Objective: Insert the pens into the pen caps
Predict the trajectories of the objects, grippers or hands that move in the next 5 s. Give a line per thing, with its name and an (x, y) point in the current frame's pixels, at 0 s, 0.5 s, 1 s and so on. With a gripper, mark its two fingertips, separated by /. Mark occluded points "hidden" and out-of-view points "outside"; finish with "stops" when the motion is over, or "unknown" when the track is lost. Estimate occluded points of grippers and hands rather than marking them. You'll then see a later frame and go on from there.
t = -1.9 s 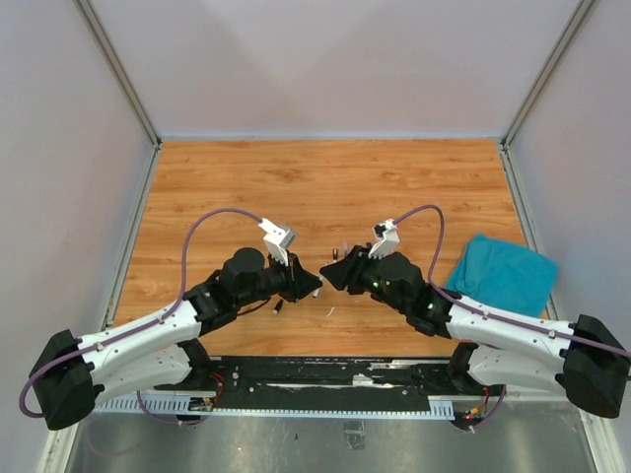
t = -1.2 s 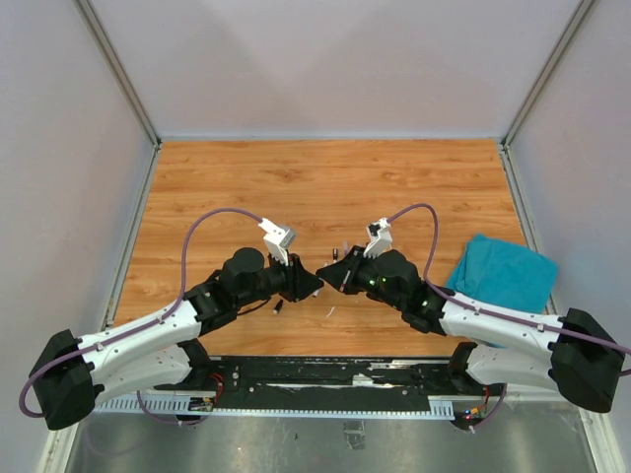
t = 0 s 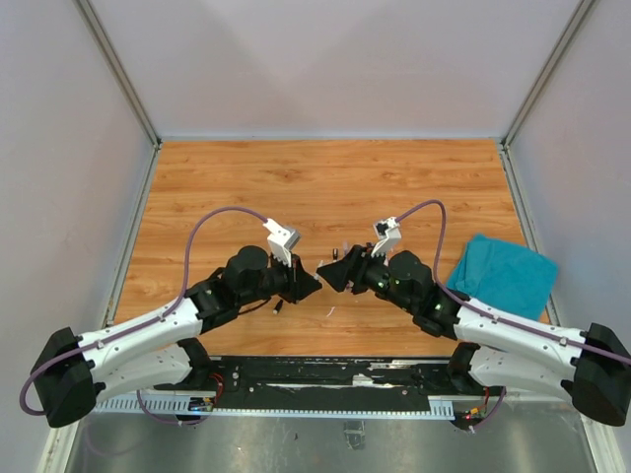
white pen: (317, 276) (276, 247) (238, 236) (228, 237) (225, 238) (211, 238) (205, 238) (204, 238) (205, 238) (212, 238) (219, 238)
robot's left gripper: (320, 284)/(321, 284) (285, 252)/(286, 252) (240, 241)/(241, 242) (234, 242)/(235, 243) (231, 243)/(233, 243) (218, 242)/(219, 242) (211, 241)/(212, 241) (212, 241)/(213, 241) (212, 241)/(213, 241) (212, 241)/(213, 241) (219, 242)/(220, 242)
robot's right gripper: (319, 269)/(334, 266) (331, 283)/(352, 274) (310, 304)/(324, 279) (306, 325)/(293, 296) (292, 328)/(275, 309) (284, 326)/(269, 311) (281, 323)/(270, 312) (281, 318)/(273, 308) (278, 314)/(275, 310) (281, 314)/(279, 311) (284, 298)/(284, 294)

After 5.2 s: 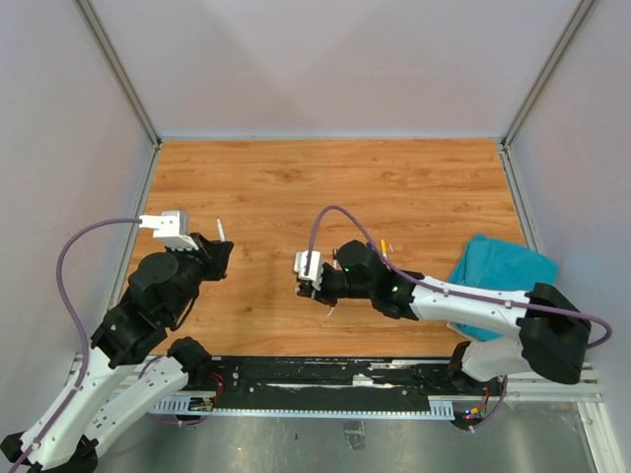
white pen: (223, 237) (268, 255) (313, 272) (337, 282) (345, 287) (346, 287) (346, 285) stops
robot's left gripper: (229, 241)/(230, 241) (278, 258)/(279, 258) (324, 277)/(325, 278) (346, 289)/(347, 290) (352, 295)/(353, 296) (351, 293)/(352, 294) stops
robot's right gripper: (297, 292)/(298, 288) (333, 256)/(336, 253) (360, 247)/(363, 246) (367, 235)/(369, 234) (363, 233)/(365, 232) (357, 246)/(358, 246) stops

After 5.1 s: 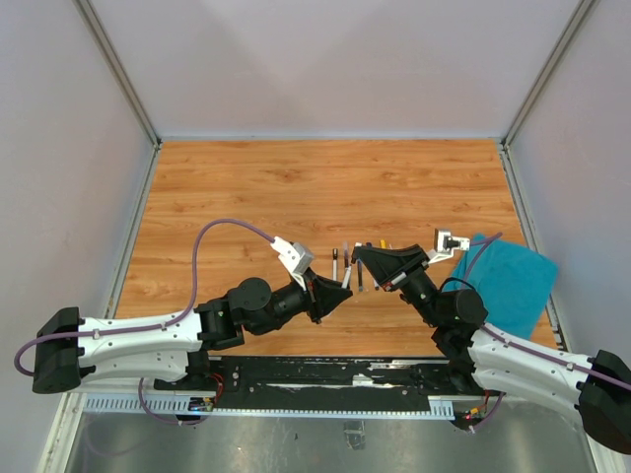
white pen: (345, 282) (345, 282) (345, 282) (344, 282) (343, 282) (343, 282) (341, 276) (338, 270) (336, 272) (338, 276) (340, 279)
black pen cap: (355, 253) (354, 254) (353, 256) (352, 257) (349, 259) (348, 259) (346, 254) (342, 248) (340, 250) (343, 255) (344, 259)
robot's left gripper: (351, 289)/(351, 290) (351, 289)/(351, 290) (351, 289)/(351, 290) (350, 289)/(351, 290) (348, 289)/(349, 290) (348, 289)/(349, 289) (348, 285)/(349, 286) (344, 276)/(345, 277) (342, 280)/(342, 280) (344, 283)/(345, 284) (346, 286)/(347, 287)
robot's right gripper: (356, 247)/(356, 246) (354, 247)/(355, 246) (354, 249)/(354, 248) (353, 250)/(354, 249) (350, 252)/(350, 251) (348, 254)/(349, 252) (346, 258)/(347, 255) (360, 267)/(366, 254) (363, 247)/(383, 231) (335, 258)/(348, 243) (334, 253)/(340, 246)

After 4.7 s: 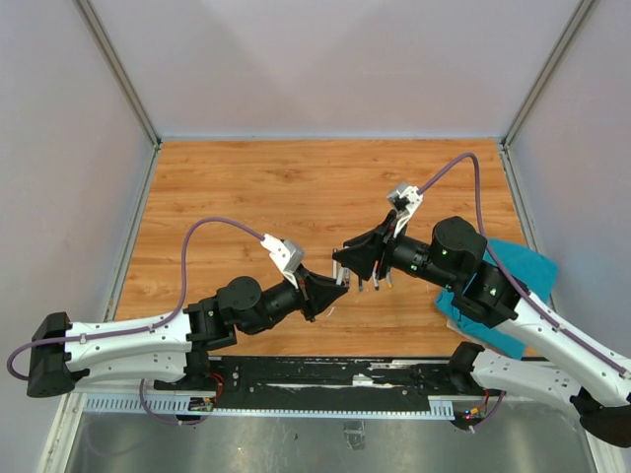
white pen: (339, 278) (340, 280) (338, 281) (337, 284) (335, 290) (337, 280) (325, 279) hidden hidden hidden hidden
black pen cap: (344, 257) (344, 259) (342, 261) (340, 265) (338, 271) (340, 260) (328, 262) (325, 254) hidden hidden hidden
robot's left gripper: (346, 285)/(346, 286) (346, 287)/(347, 288) (344, 286)/(345, 287) (342, 288)/(343, 289) (341, 296)/(341, 297) (346, 288)/(346, 289) (330, 289)/(331, 290) (324, 282)/(325, 282) (325, 282)/(326, 282) (322, 275)/(323, 275) (321, 275)/(324, 275)
robot's right gripper: (334, 254)/(343, 244) (334, 254)/(339, 248) (332, 255)/(334, 253) (329, 261)/(331, 258) (326, 271)/(328, 268) (334, 288)/(344, 273) (367, 284)/(389, 268) (386, 269)/(412, 263) (391, 275)/(421, 272) (391, 275)/(424, 271) (380, 284)/(409, 278)

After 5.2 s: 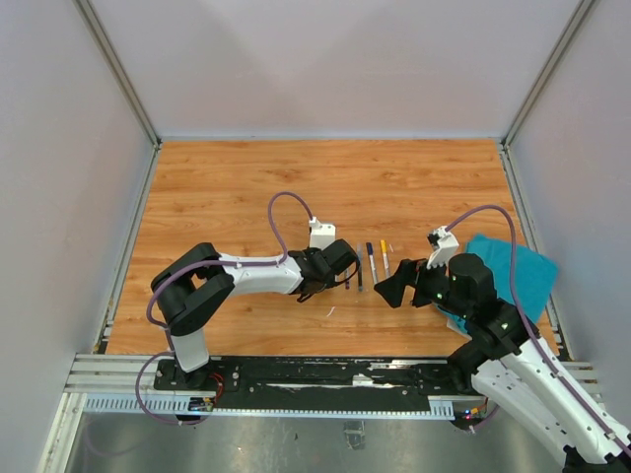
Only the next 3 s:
robot's left gripper: (320, 275)/(326, 275) (324, 275)/(325, 275) (322, 276)/(326, 276) (320, 259)/(332, 259) (288, 233)/(309, 233) (226, 238)/(261, 237) (211, 248)/(247, 246)
robot's right gripper: (376, 285)/(404, 279) (372, 288)/(399, 280) (371, 287)/(397, 280) (376, 283)/(404, 278) (394, 275)/(427, 268) (428, 262)/(468, 254) (441, 264)/(484, 258)

